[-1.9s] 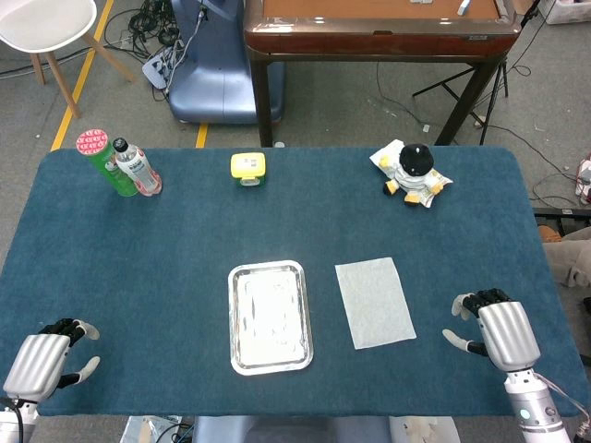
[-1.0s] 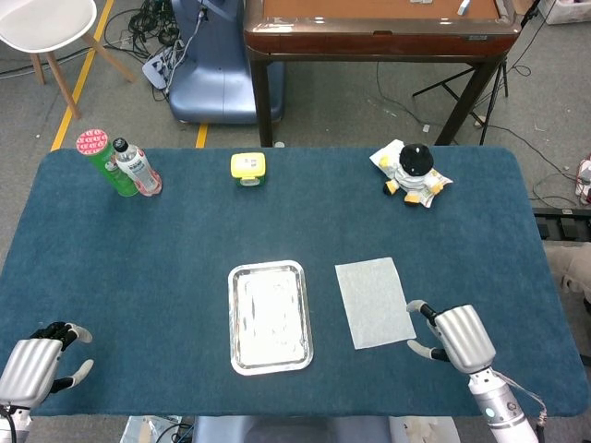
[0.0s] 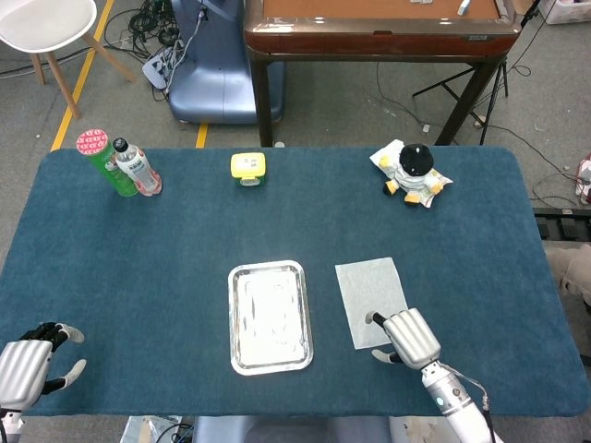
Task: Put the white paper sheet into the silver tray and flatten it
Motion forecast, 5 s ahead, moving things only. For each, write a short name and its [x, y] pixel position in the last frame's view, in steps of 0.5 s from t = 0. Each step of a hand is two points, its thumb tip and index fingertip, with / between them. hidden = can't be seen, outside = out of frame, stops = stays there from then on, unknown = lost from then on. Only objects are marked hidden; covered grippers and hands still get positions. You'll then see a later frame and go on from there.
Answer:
white paper sheet: [375, 303] [375, 303] [375, 303] [375, 303] [376, 300] [377, 291] [379, 286] [378, 281] [369, 276] [349, 272] [323, 278]
right robot hand: [372, 352]/[368, 322] [367, 353]/[361, 323] [366, 352]/[360, 323] [364, 350]/[360, 320] [365, 345]/[361, 317] [365, 333]/[362, 316] [366, 325]/[363, 316] [368, 315]/[366, 310] [362, 303]/[360, 299] [341, 293]/[339, 287] [316, 293]/[314, 288]

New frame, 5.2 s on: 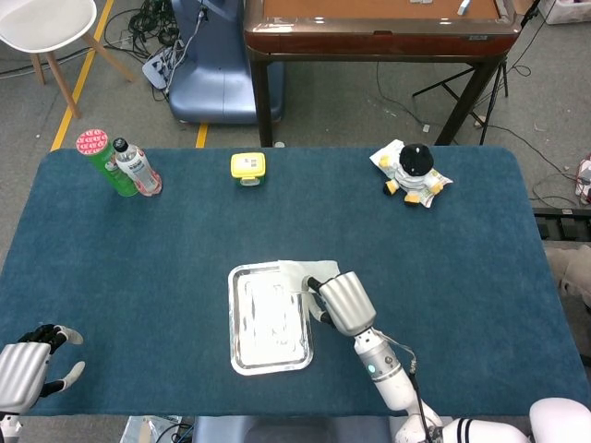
white paper sheet: [313, 281] [287, 290] [281, 299] [287, 307] [288, 308] [288, 308] [288, 308] [288, 308] [286, 309] [282, 311] [277, 313]
right robot hand: [307, 293]/[304, 288] [278, 302]/[275, 298] [264, 305]/[261, 302] [253, 311]/[251, 306] [260, 320]/[256, 308] [280, 325]/[266, 307] [295, 334]/[279, 318] [305, 343]/[290, 329] [309, 350]/[294, 336] [304, 356]/[289, 341] [297, 359]/[281, 342]

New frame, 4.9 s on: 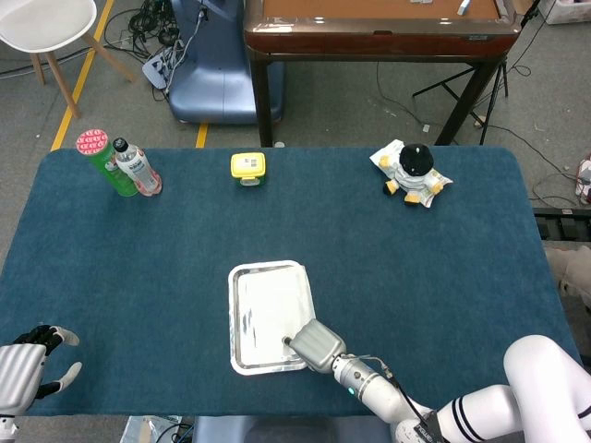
right robot hand: [299, 358]/[284, 341] [290, 361]/[272, 345] [288, 357]/[269, 341] [299, 336]/[282, 318] [300, 333]/[284, 315] [296, 332]/[280, 315] [293, 333]/[275, 315] [289, 335]/[271, 315] [285, 336]/[266, 317] [283, 337]/[263, 317] [286, 332]/[266, 313]

